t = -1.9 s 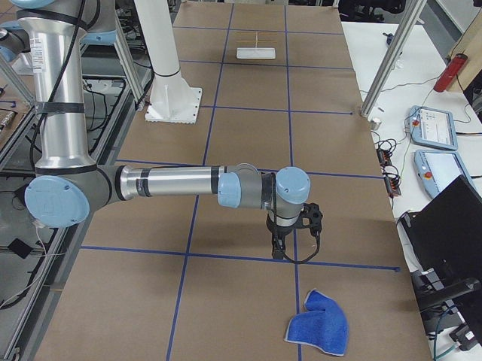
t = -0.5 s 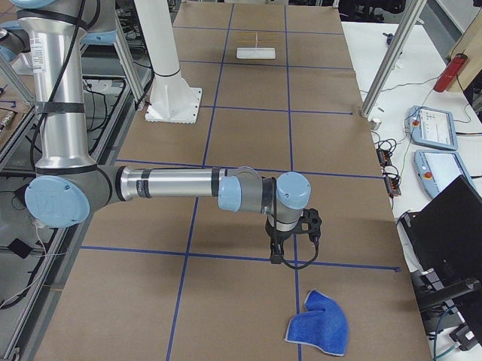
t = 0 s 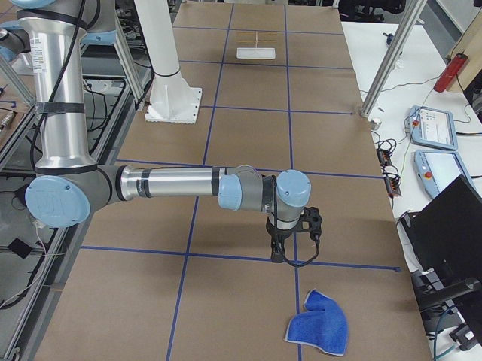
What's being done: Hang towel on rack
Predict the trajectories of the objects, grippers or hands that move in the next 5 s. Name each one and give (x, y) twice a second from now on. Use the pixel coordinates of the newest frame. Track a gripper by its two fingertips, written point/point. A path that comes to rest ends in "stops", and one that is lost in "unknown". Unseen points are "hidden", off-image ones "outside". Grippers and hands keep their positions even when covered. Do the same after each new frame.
blue towel: (321, 326) (321, 326) (321, 326) (321, 326) (321, 326) (321, 325) (320, 325) (319, 324) (325, 271) (330, 211) (329, 155)
robot's left gripper: outside/(273, 3) outside/(274, 3) outside/(275, 2) outside/(277, 2) outside/(277, 2) outside/(276, 3) outside/(276, 3) outside/(277, 2) outside/(278, 3) outside/(281, 2) outside/(287, 4)
robot's right gripper: (274, 231)/(275, 257) (277, 228)/(279, 255) (285, 231)/(286, 257) (294, 262)/(298, 288) (307, 285)/(318, 311) (314, 299)/(329, 323) (316, 302)/(331, 326) (320, 310)/(325, 319) (341, 293)/(342, 294) (358, 218)/(359, 219) (329, 141)/(330, 142)

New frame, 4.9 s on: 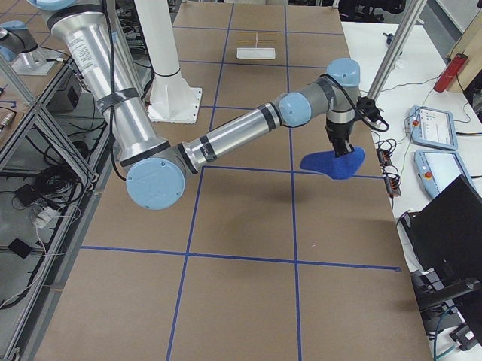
blue towel: (335, 163) (299, 117) (276, 94) (267, 88) (266, 85) (265, 82) (265, 82) (266, 83) (268, 84) (272, 86) (276, 66)
robot's left gripper: outside/(285, 2) (292, 13)/(296, 16) (291, 29)/(298, 31) (281, 46)/(290, 48) (274, 59)/(284, 60) (278, 66)/(289, 66) (280, 69)/(288, 70) (277, 73)/(284, 73) (279, 74)/(280, 74) (284, 70)/(284, 70) (285, 52)/(285, 52)
robot's right gripper: (336, 153)/(337, 154) (299, 103)/(299, 104) (270, 86)/(271, 87) (264, 79)/(265, 79) (263, 76)/(264, 77) (262, 76)/(263, 77) (263, 77)/(263, 77) (263, 76)/(263, 77) (262, 78)/(263, 78) (261, 81)/(262, 83) (253, 98)/(261, 107)

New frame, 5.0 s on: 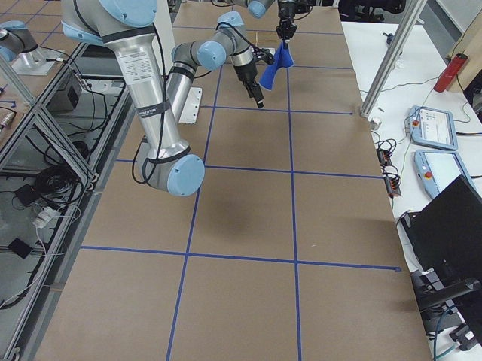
blue towel: (276, 65) (272, 50) (267, 35) (260, 36) (258, 37) stops
robot's left gripper: (285, 50)/(285, 50) (283, 27)/(284, 27) (273, 20)/(274, 20) (262, 21)/(263, 21) (259, 24)/(259, 24) (259, 25)/(259, 25) (259, 24)/(260, 25) (263, 19)/(267, 24) (276, 7)/(277, 14) outside/(278, 6) outside/(275, 5)
robot's right gripper: (253, 99)/(261, 108) (264, 113)/(268, 125) (277, 135)/(280, 151) (282, 146)/(285, 164) (282, 148)/(285, 166) (282, 148)/(285, 167) (281, 153)/(283, 172) (283, 168)/(285, 187) (287, 187)/(290, 208) (290, 209)/(291, 234) (279, 225)/(278, 252)

